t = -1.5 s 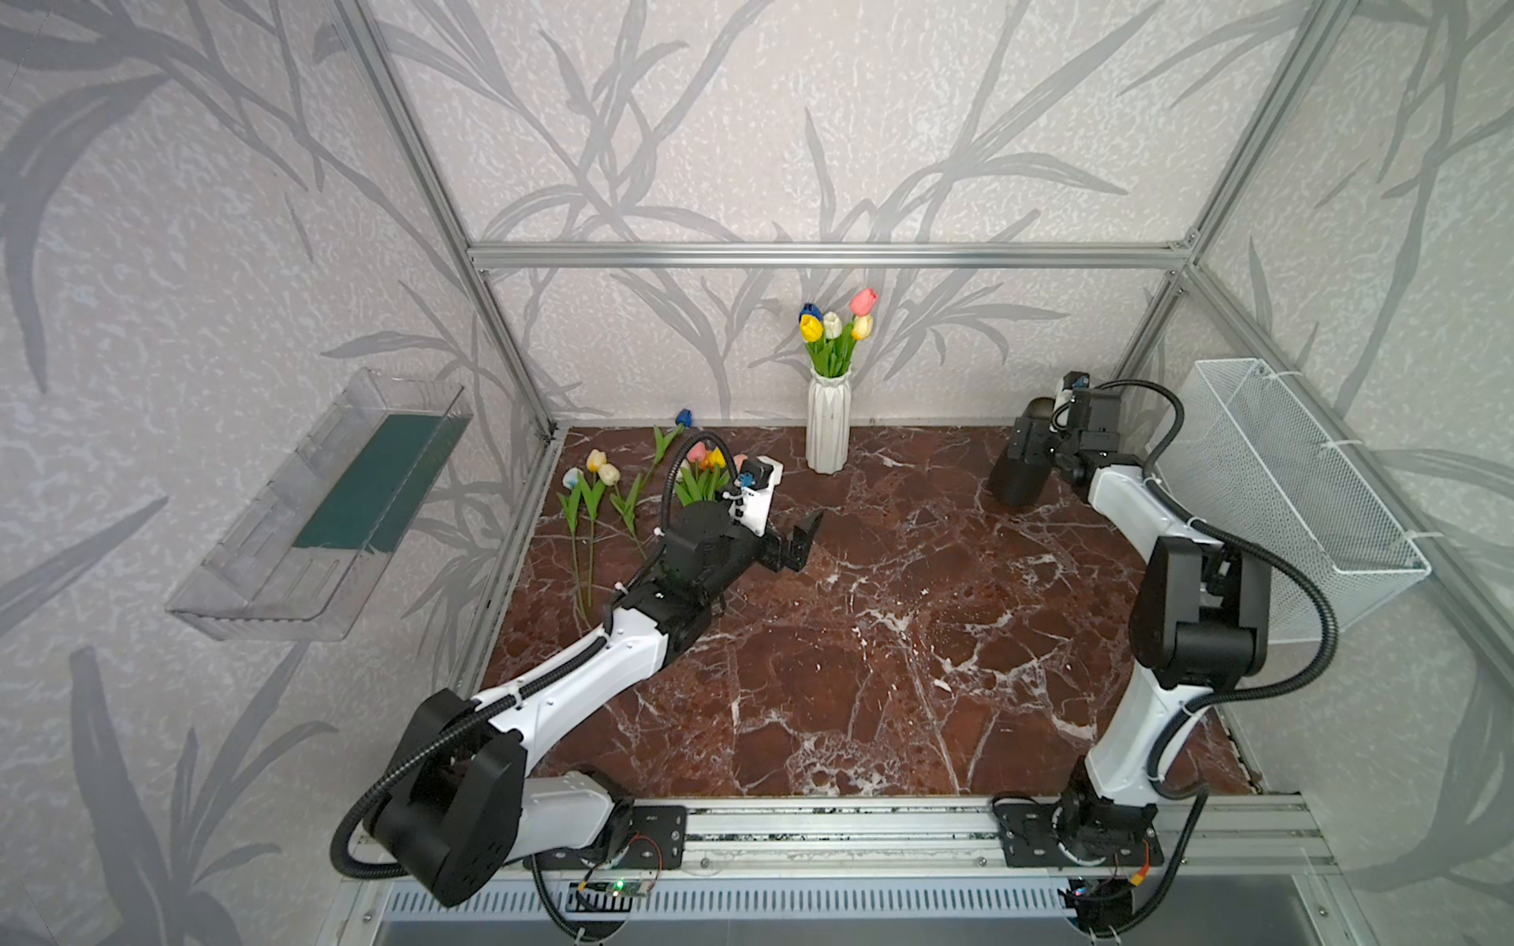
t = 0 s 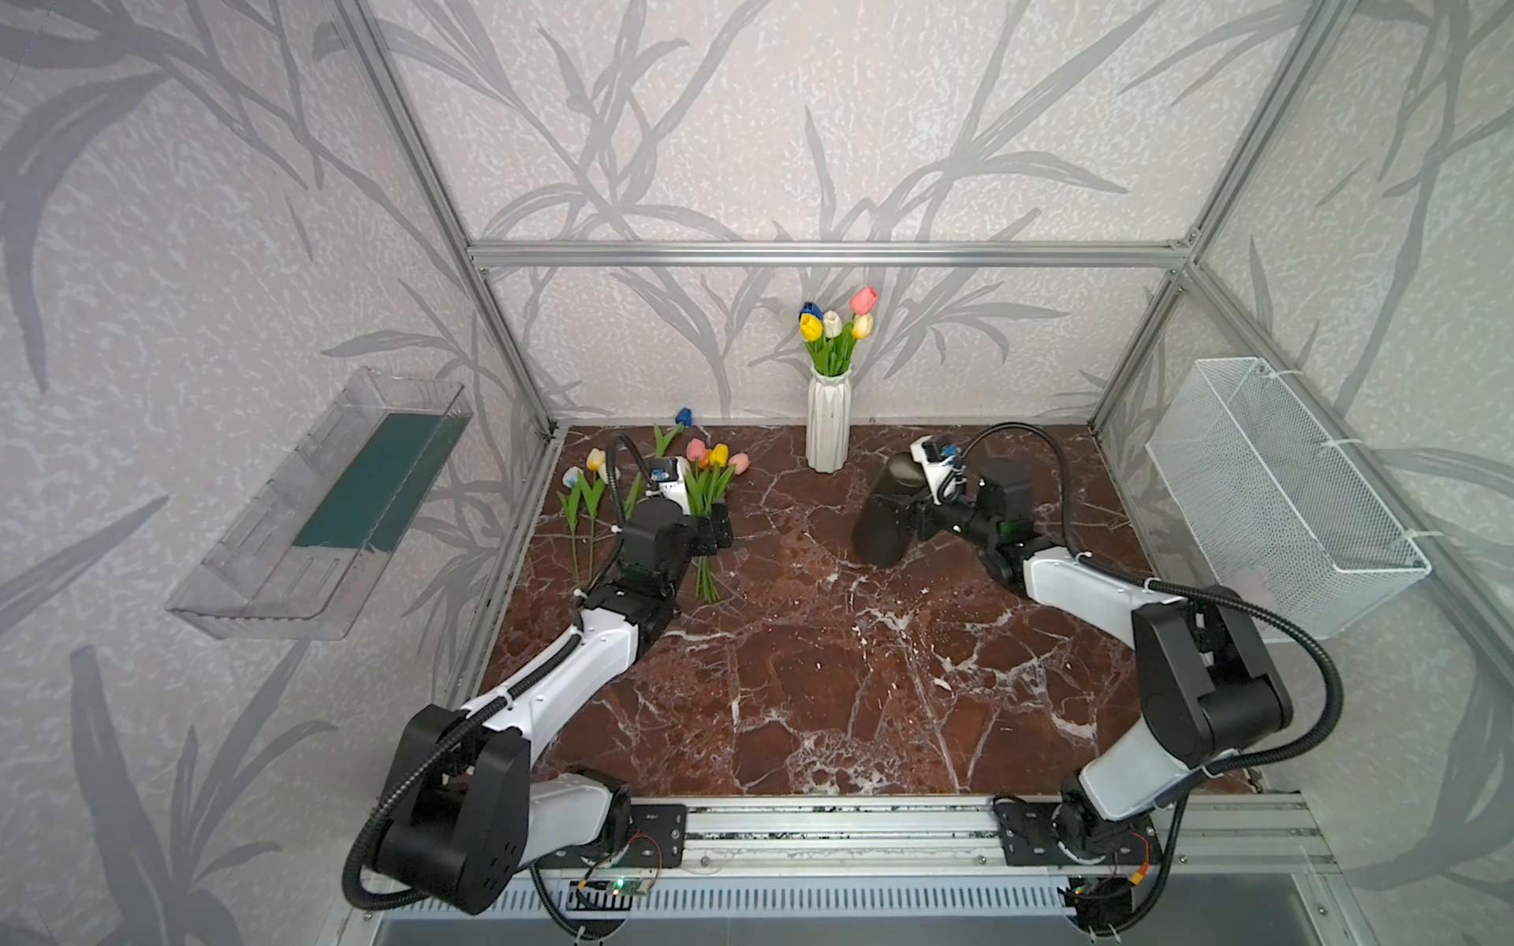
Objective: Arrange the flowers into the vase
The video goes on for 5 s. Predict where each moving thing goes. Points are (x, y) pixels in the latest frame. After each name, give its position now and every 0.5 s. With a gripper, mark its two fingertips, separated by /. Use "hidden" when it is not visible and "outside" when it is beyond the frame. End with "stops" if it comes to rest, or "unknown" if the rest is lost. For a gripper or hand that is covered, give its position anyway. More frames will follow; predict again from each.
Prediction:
dark brown vase: (889, 511) (856, 530) (823, 549) stops
pink and yellow tulip bunch: (707, 501) (707, 501) (707, 501) (707, 501) (707, 501) (707, 501) (703, 492) (700, 476) (698, 433) (717, 388) (761, 386)
robot's left gripper: (673, 499)/(725, 497) (652, 519)/(694, 511) (650, 518)/(696, 510) (657, 503)/(700, 497) (694, 536)/(715, 535) (702, 548)/(714, 547) (704, 544)/(706, 543) (696, 517)/(698, 517) (698, 479)/(699, 479) (733, 446)/(734, 447) (786, 478)/(787, 478)
robot's right gripper: (877, 492)/(908, 470) (806, 534)/(827, 496) (801, 546)/(821, 505) (810, 514)/(841, 463) (865, 501)/(911, 450) (883, 528)/(933, 479) (893, 547)/(944, 499) (897, 579)/(945, 536) (889, 583)/(935, 539) (834, 497)/(865, 456) (802, 493)/(809, 440)

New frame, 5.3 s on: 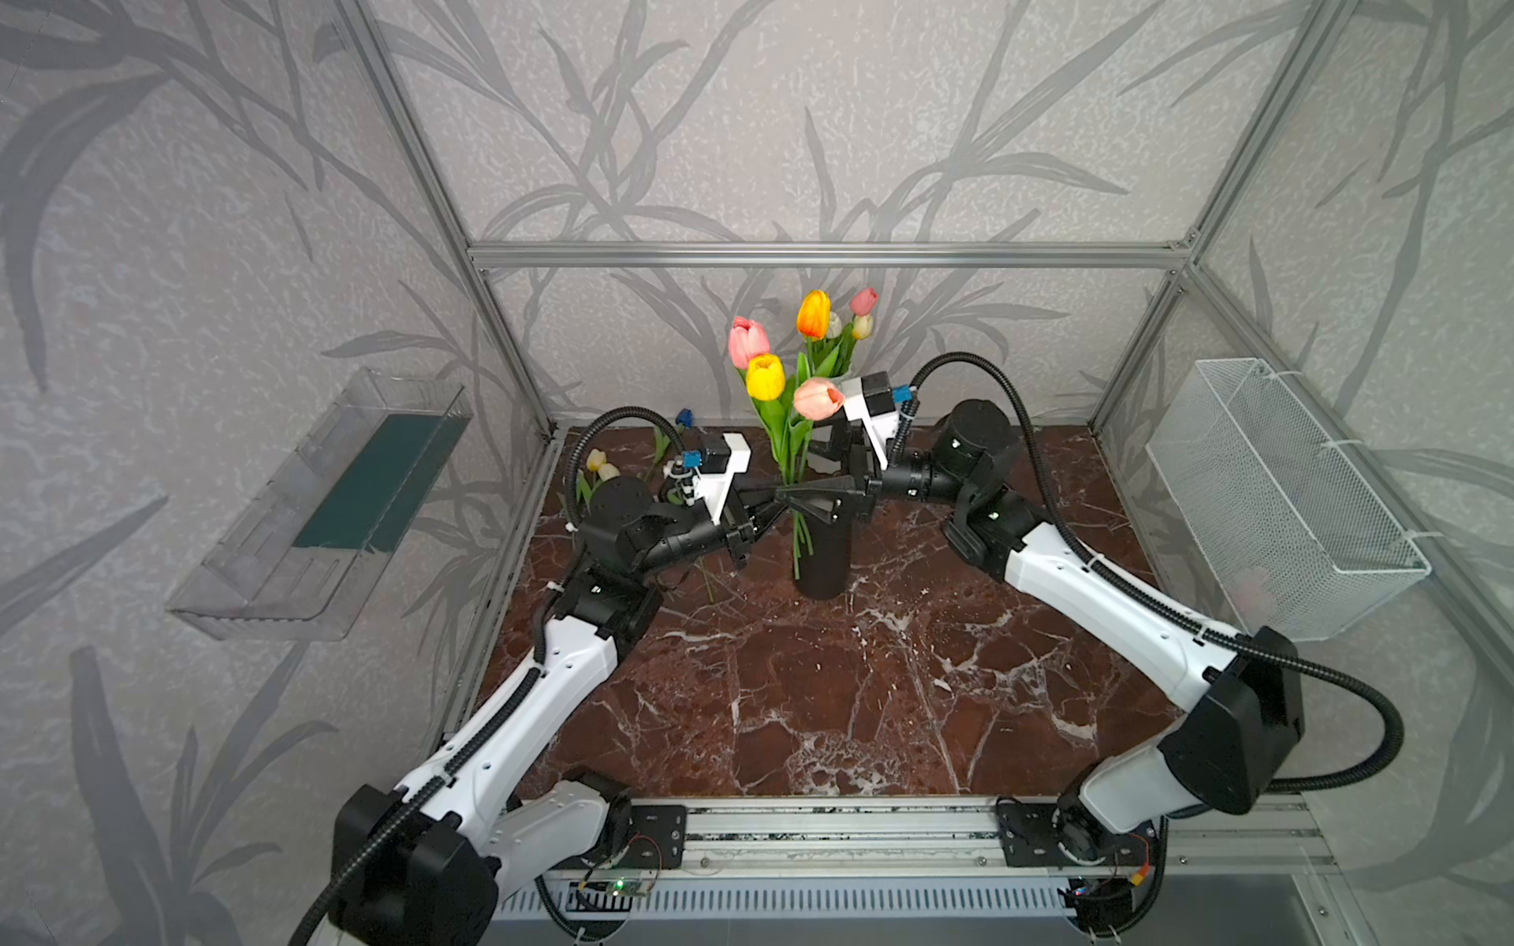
pink and yellow tulip bunch: (788, 404) (780, 416) (790, 411) (830, 379) (828, 377) (824, 409) (820, 440) (820, 472) (823, 490) stops
robot's left gripper: (798, 487)/(798, 488) (801, 488)/(802, 488) (789, 471)/(805, 495) (740, 481)/(787, 514) (722, 487)/(774, 514) (720, 485)/(773, 512) (714, 486)/(768, 510) (707, 491)/(761, 510) (671, 502)/(724, 503) (661, 514)/(706, 503) (682, 536)/(704, 530)
robot's right gripper: (775, 490)/(777, 434) (755, 478)/(759, 458) (767, 457)/(768, 453) (817, 410)/(819, 407) (802, 406)/(805, 403) (801, 446)/(803, 443) (808, 465)/(811, 460) (806, 486)/(818, 469) (801, 502)/(826, 468) (826, 506)/(860, 459) (872, 541)/(916, 486)

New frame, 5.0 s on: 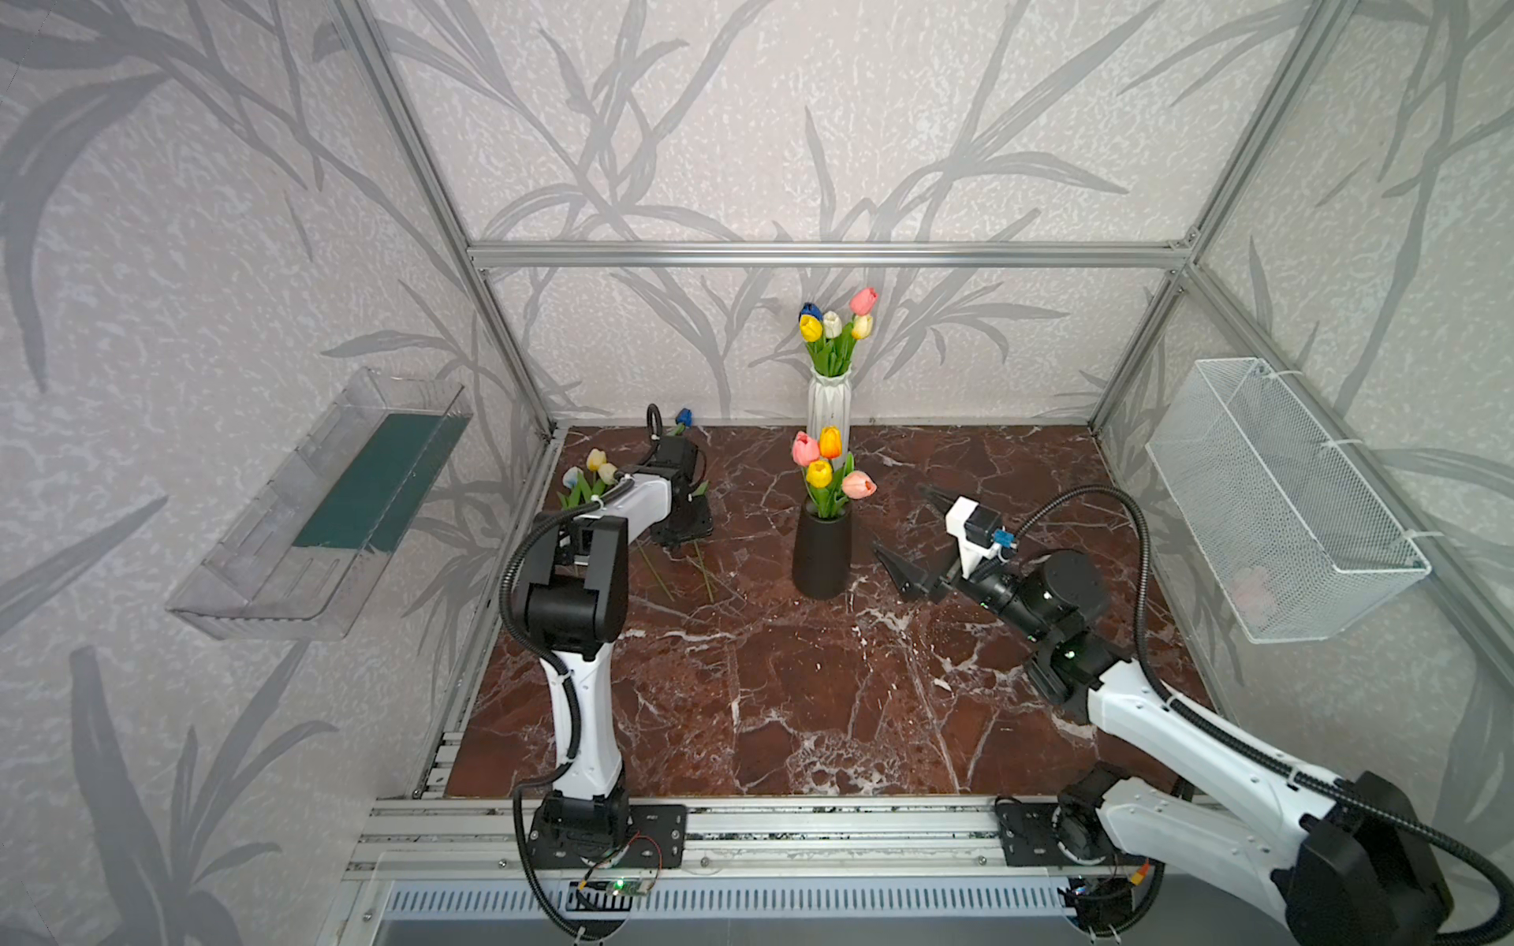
white tulip with spread leaves: (681, 520) (683, 524) (705, 479) (741, 401) (763, 387) (782, 389) (802, 393) (807, 399) (817, 469) (822, 503) (823, 506)
robot's left gripper: (682, 536)/(704, 530) (693, 531)/(693, 531) (717, 472)/(717, 472) (752, 413)/(752, 413) (779, 418)/(779, 418) (790, 412)/(790, 412) (812, 424)/(813, 424) (807, 429)/(807, 429) (803, 450)/(815, 456) (749, 445)/(775, 456) (649, 470)/(666, 466)
robot's right gripper: (872, 541)/(916, 486) (896, 547)/(948, 499) (902, 536)/(957, 494) (906, 532)/(963, 490) (913, 532)/(971, 488) (912, 535)/(969, 492) (912, 536)/(969, 493) (911, 536)/(968, 493) (910, 537)/(967, 493) (907, 538)/(964, 494) (906, 556)/(959, 513)

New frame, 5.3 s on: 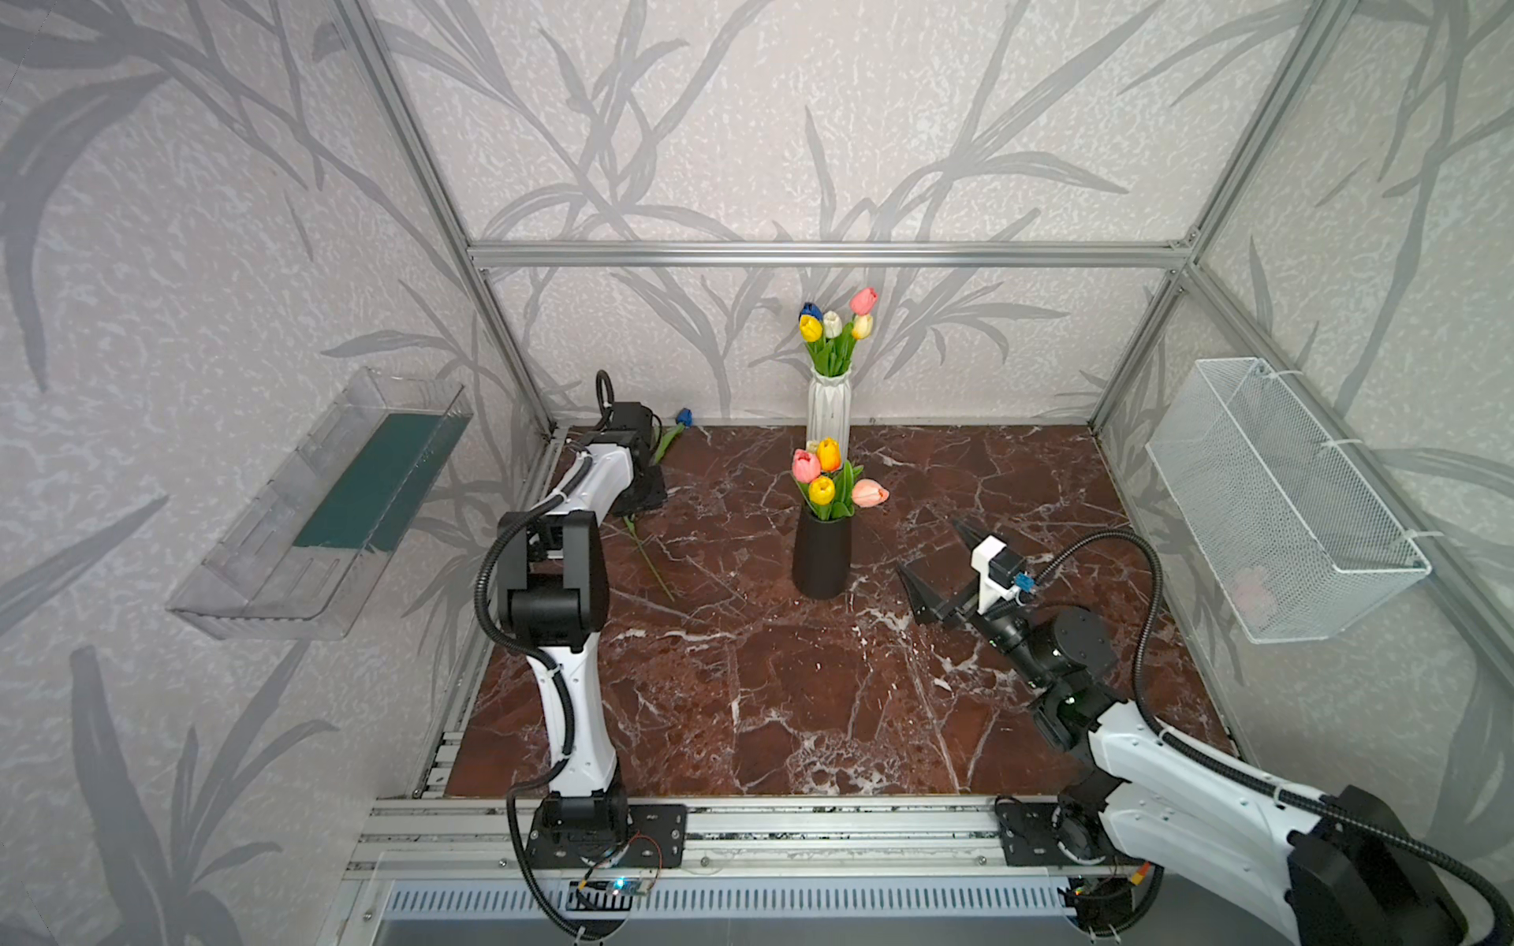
cream white tulip: (632, 520) (627, 514) (621, 507) (633, 486) (710, 407) (760, 365) (765, 378) (773, 394) (790, 414) (792, 435) (783, 457)
robot's left gripper: (631, 507)/(650, 503) (630, 538)/(648, 533) (634, 550)/(634, 550) (625, 482)/(625, 482) (748, 418)/(748, 418) (780, 407)/(781, 407) (779, 426)/(779, 426) (802, 443)/(802, 443) (808, 458)/(808, 458) (806, 478)/(813, 481) (789, 486)/(802, 492)

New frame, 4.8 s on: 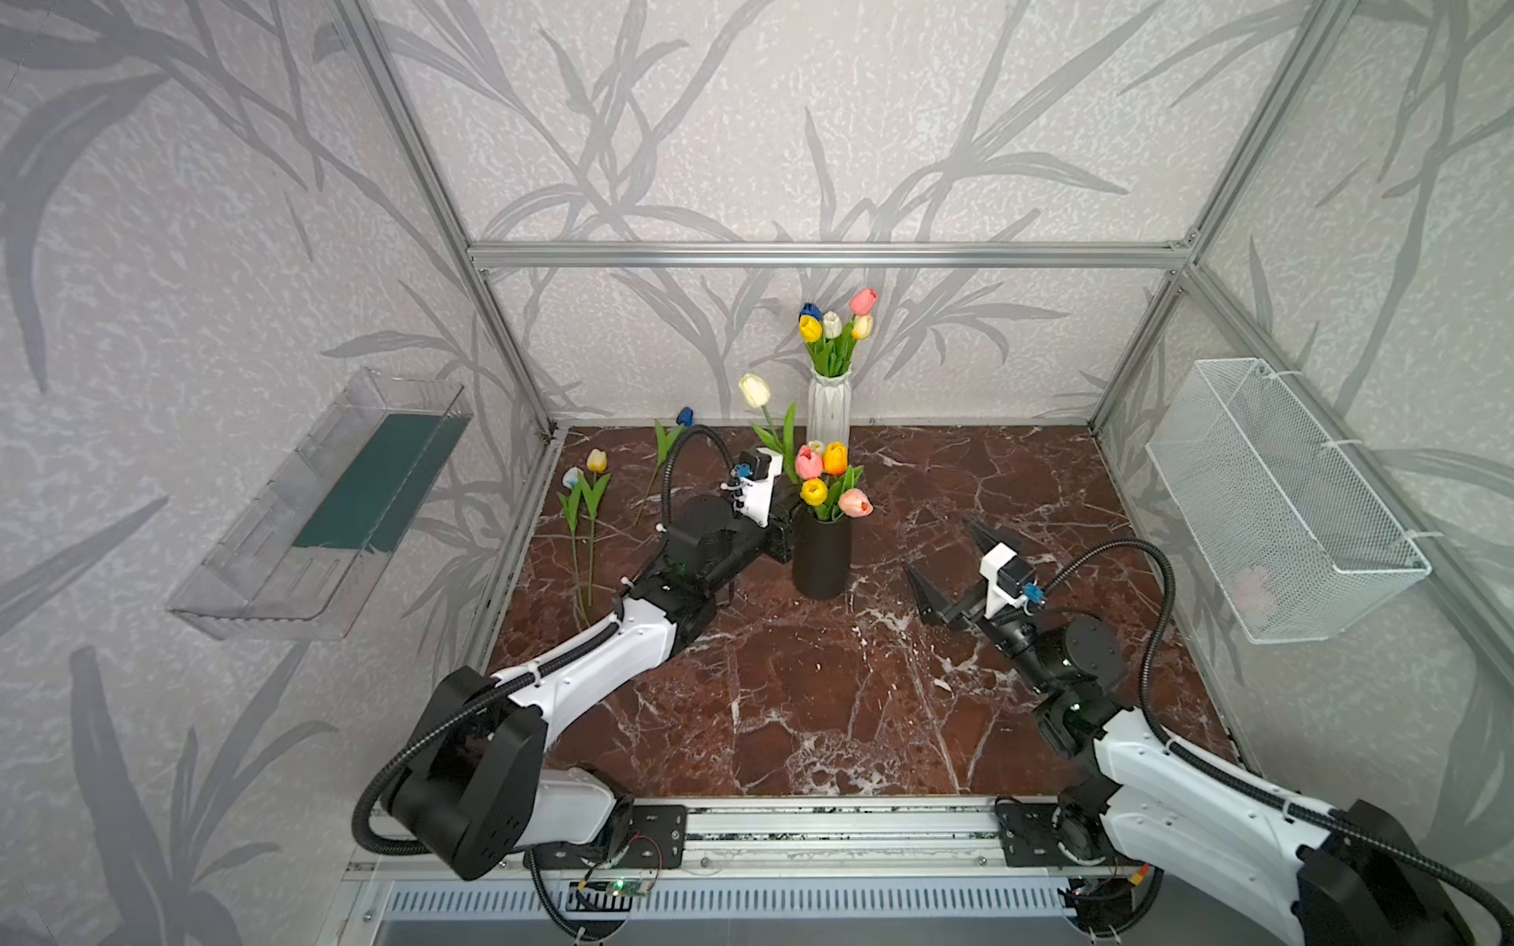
cream white tulip: (781, 449) (785, 468) (785, 468) (785, 468) (785, 468) (785, 468) (785, 468) (785, 468) (785, 468) (794, 467) (806, 471)
dark blue tulip: (662, 449) (662, 449) (662, 449) (662, 449) (662, 449) (661, 455) (668, 456) (690, 438) (724, 411) (755, 395) (776, 389)
robot's left gripper: (801, 489)/(812, 495) (761, 477)/(779, 485) (668, 451)/(696, 449) (642, 467)/(671, 469) (650, 472)/(665, 473) (659, 476)/(659, 476) (670, 476)/(670, 476) (695, 475)/(695, 475) (740, 447)/(740, 447) (777, 442)/(777, 442) (800, 447)/(800, 447)

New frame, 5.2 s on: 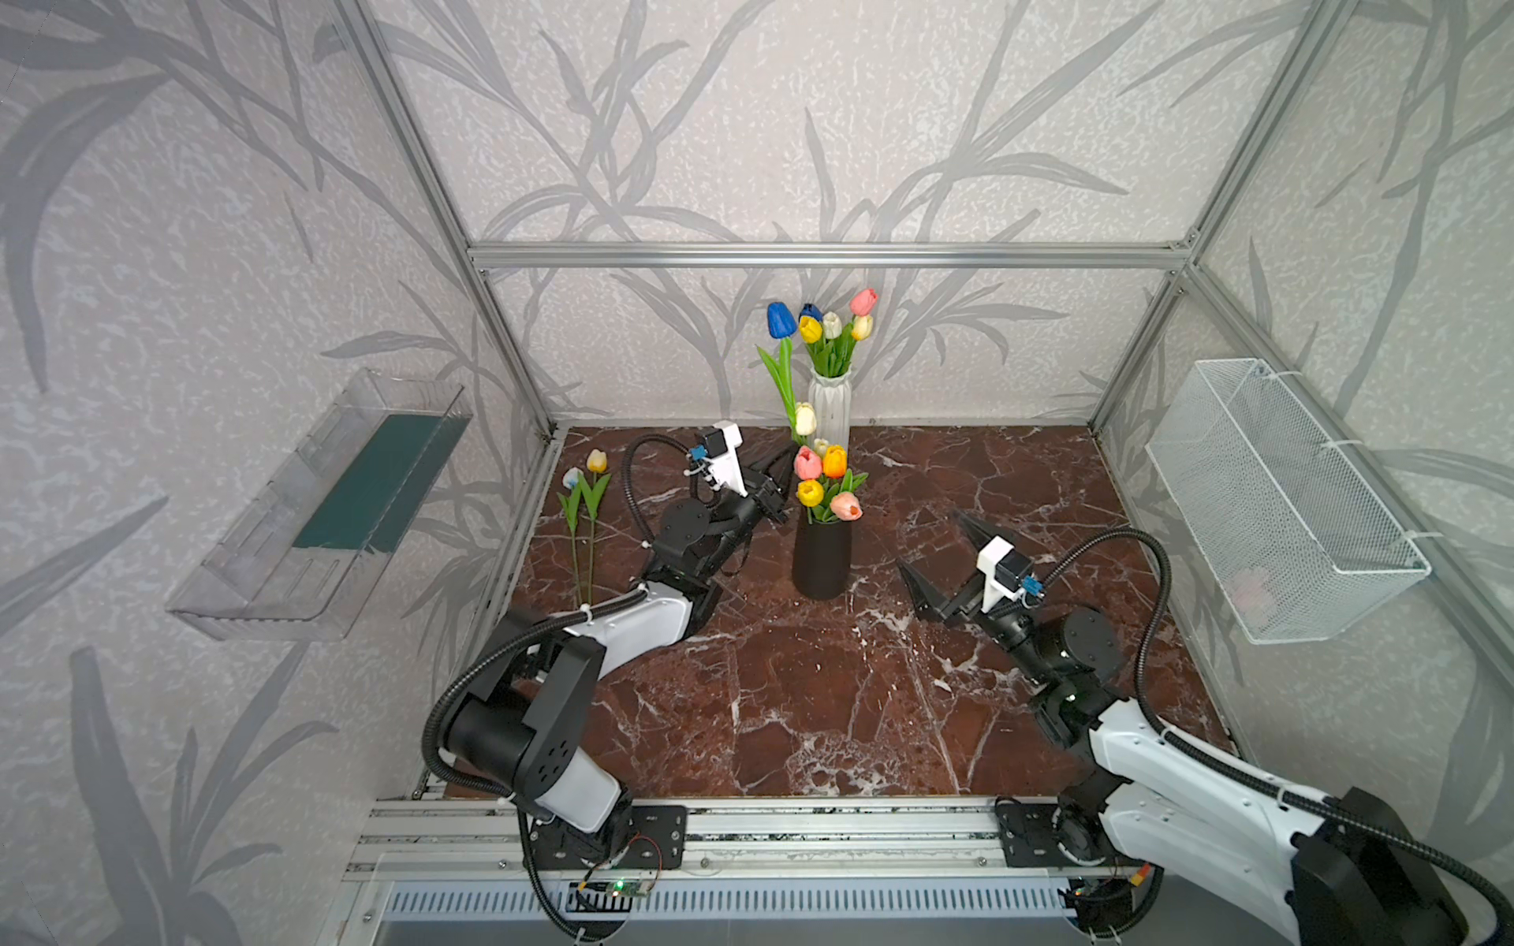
dark blue tulip: (785, 385) (785, 378) (788, 383) (784, 422) (780, 462) (781, 479) stops
pale peach tulip: (591, 516) (591, 516) (591, 516) (591, 516) (591, 516) (591, 516) (591, 516) (591, 516) (591, 516) (594, 516) (626, 494)
robot's left gripper: (797, 444)/(797, 444) (795, 433)/(795, 433) (798, 435)/(798, 435) (797, 467)/(797, 467) (804, 495)/(804, 495) (777, 501)/(794, 512) (623, 476)/(667, 468) (584, 526)/(617, 520) (576, 535)/(606, 530) (593, 532)/(599, 531) (616, 541)/(616, 541)
robot's right gripper: (900, 556)/(952, 510) (901, 556)/(952, 510) (901, 556)/(952, 509) (897, 556)/(947, 511) (896, 556)/(947, 510) (896, 556)/(946, 511) (896, 557)/(946, 511) (882, 594)/(926, 547) (875, 606)/(918, 561) stops

